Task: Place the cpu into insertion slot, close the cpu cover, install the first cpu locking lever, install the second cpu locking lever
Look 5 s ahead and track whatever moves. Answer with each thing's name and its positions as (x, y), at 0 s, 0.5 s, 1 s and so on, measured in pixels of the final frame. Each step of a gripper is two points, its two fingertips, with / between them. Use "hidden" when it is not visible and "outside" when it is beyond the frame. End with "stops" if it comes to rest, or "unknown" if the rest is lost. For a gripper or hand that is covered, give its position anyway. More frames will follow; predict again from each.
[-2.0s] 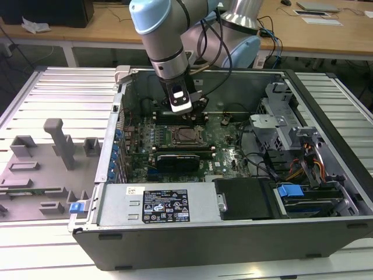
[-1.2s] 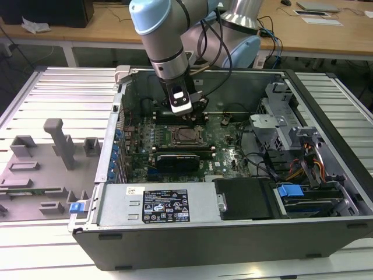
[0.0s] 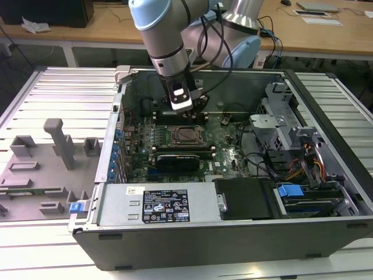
gripper: (193, 123)/(193, 123) (193, 120)/(193, 120) (194, 115)/(194, 115) (194, 112)/(194, 112) (192, 113)/(192, 113) (185, 115)/(184, 115) (180, 116)/(180, 116) (180, 116)/(180, 116) (180, 118)/(180, 118) (180, 119)/(180, 119) (183, 119)/(183, 119)

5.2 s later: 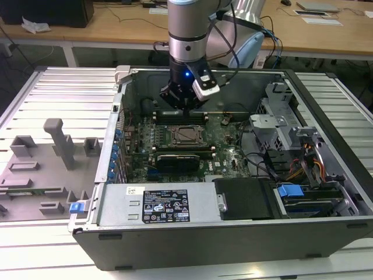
gripper: (187, 119)/(186, 119) (188, 120)/(188, 120) (188, 123)/(188, 123) (188, 126)/(188, 126) stops

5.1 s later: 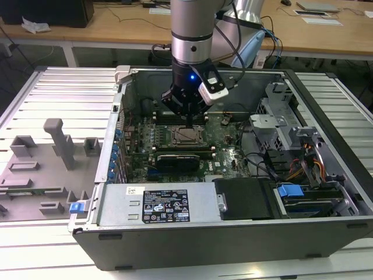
gripper: (189, 126)/(189, 126) (189, 130)/(189, 130) (189, 132)/(189, 132) (187, 133)/(186, 133) (185, 134)/(185, 134) (181, 135)/(181, 135) (181, 139)/(181, 139) (181, 140)/(181, 140) stops

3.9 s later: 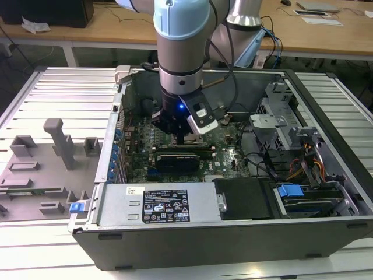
gripper: (181, 141)/(181, 141) (181, 142)/(180, 142) (179, 142)/(179, 142) (178, 140)/(178, 140) (177, 141)/(177, 141) (176, 143)/(176, 143) (174, 143)/(174, 143) stops

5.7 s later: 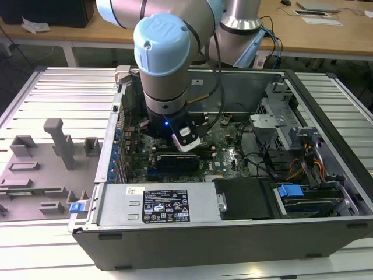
metal cpu locking lever: (185, 144) (185, 144) (185, 144) (185, 144) (185, 142) (186, 139) stops
gripper: (170, 143)/(170, 143) (170, 142)/(170, 142) (170, 141)/(170, 141) (170, 141)/(170, 141) (170, 142)/(170, 142) (170, 139)/(170, 139) (170, 132)/(170, 132) (170, 128)/(170, 128) (172, 130)/(172, 130) (178, 131)/(178, 131) (180, 132)/(180, 132)

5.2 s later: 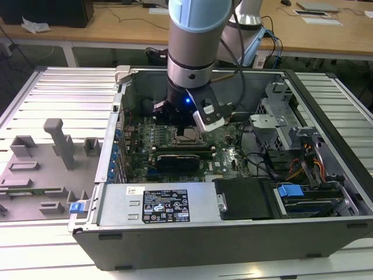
gripper: (180, 132)/(180, 132) (182, 134)/(181, 134) (179, 136)/(179, 136) (177, 138)/(177, 138) (174, 140)/(173, 140) (173, 141)/(173, 141) (172, 140)/(172, 140) (170, 141)/(170, 141) (170, 142)/(170, 142) (172, 144)/(171, 144) (173, 144)/(173, 144)

